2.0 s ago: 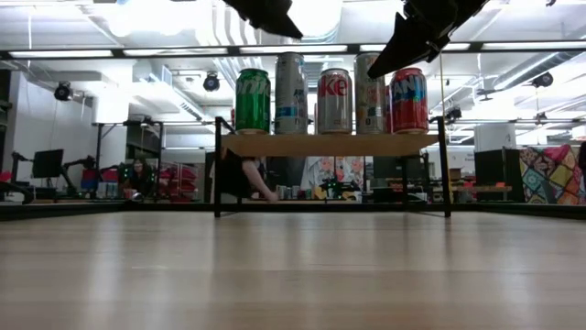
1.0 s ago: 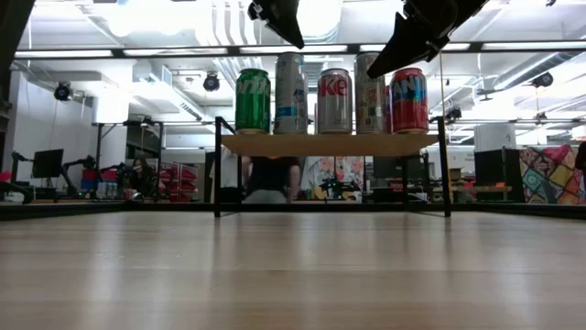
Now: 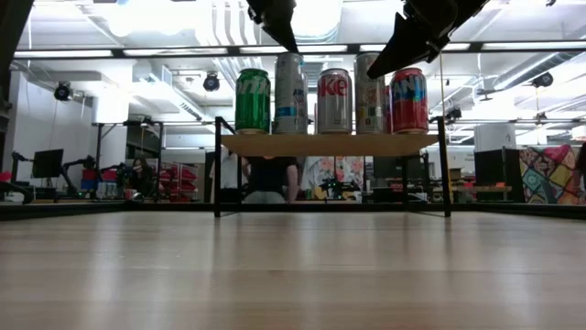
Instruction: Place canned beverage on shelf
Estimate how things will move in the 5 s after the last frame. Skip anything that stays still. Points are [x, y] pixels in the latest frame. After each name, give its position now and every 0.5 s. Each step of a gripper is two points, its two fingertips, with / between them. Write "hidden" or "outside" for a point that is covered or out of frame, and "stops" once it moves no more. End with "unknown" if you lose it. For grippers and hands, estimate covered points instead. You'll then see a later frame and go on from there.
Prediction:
robot's left gripper: [297, 53]/[297, 53] [298, 51]/[298, 51] [305, 43]/[305, 43] [306, 49]/[306, 49] [303, 52]/[303, 52] [305, 51]/[305, 51] [303, 47]/[303, 47] [298, 41]/[298, 41] outside [280, 4]/[280, 4] [300, 36]/[300, 36]
robot's right gripper: [372, 77]/[372, 77] [372, 77]/[372, 77] [372, 77]/[372, 77] [372, 77]/[372, 77] [372, 77]/[372, 77] [372, 77]/[372, 77] [372, 77]/[372, 77] [372, 77]/[372, 77] [370, 63]/[370, 63] [356, 42]/[356, 42] [354, 37]/[354, 37]

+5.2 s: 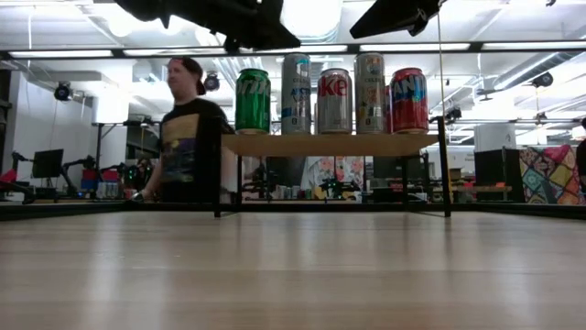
robot's left gripper: [301, 42]/[301, 42] [291, 26]/[291, 26] [293, 39]/[293, 39] [293, 47]/[293, 47] [289, 51]/[289, 51] [291, 45]/[291, 45] [293, 16]/[293, 16] [229, 2]/[229, 2] [192, 16]/[192, 16] [175, 19]/[175, 19] [166, 29]/[166, 29]
robot's right gripper: [354, 37]/[354, 37] [355, 37]/[355, 37] [355, 37]/[355, 37] [355, 37]/[355, 37] [355, 37]/[355, 37] [355, 39]/[355, 39] [361, 57]/[361, 57] [365, 34]/[365, 34] [386, 37]/[386, 37] [415, 43]/[415, 43] [444, 37]/[444, 37]

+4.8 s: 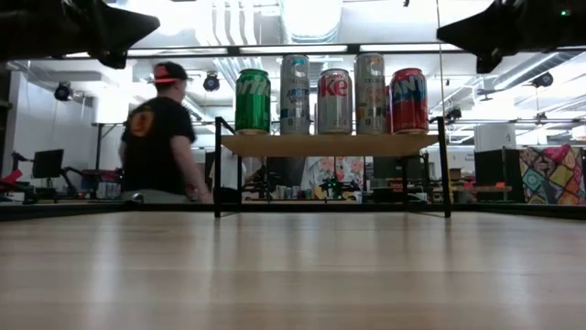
robot's right gripper: [433, 36]/[433, 36] [454, 44]/[454, 44] [452, 39]/[452, 39] [434, 36]/[434, 36] [415, 29]/[415, 29] [415, 44]/[415, 44] [410, 49]/[410, 49] [412, 58]/[412, 58] [414, 66]/[415, 66] [415, 66]/[415, 66] [400, 49]/[400, 49]

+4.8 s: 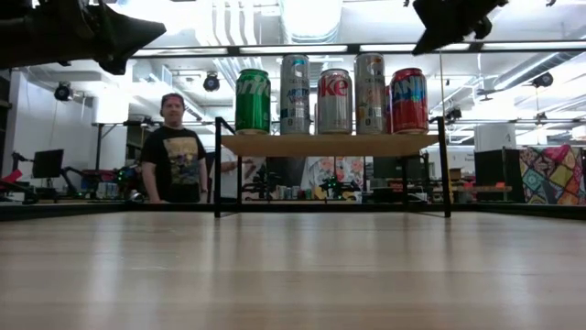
robot's left gripper: [174, 29]/[174, 29] [173, 28]/[173, 28] [174, 29]/[174, 29] [174, 29]/[174, 29] [174, 29]/[174, 29] [174, 29]/[174, 29] [173, 29]/[173, 29] [172, 38]/[172, 38] [162, 26]/[162, 26] [146, 23]/[146, 23] [146, 46]/[146, 46]
robot's right gripper: [413, 55]/[413, 55] [394, 58]/[394, 58] [399, 63]/[399, 63] [404, 69]/[404, 69] [405, 68]/[406, 68] [408, 64]/[408, 64] [396, 45]/[396, 45] [402, 39]/[402, 39] [431, 43]/[431, 43] [451, 42]/[451, 42] [454, 66]/[454, 66]

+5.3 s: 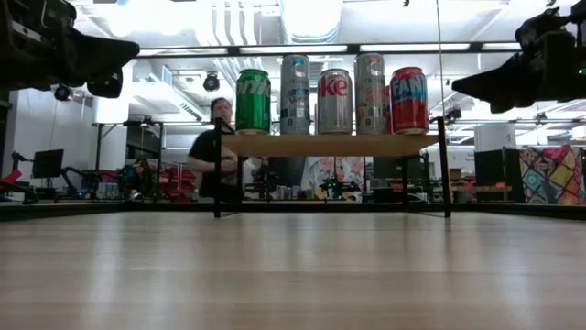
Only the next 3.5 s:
robot's left gripper: [147, 51]/[147, 51] [150, 59]/[150, 59] stops

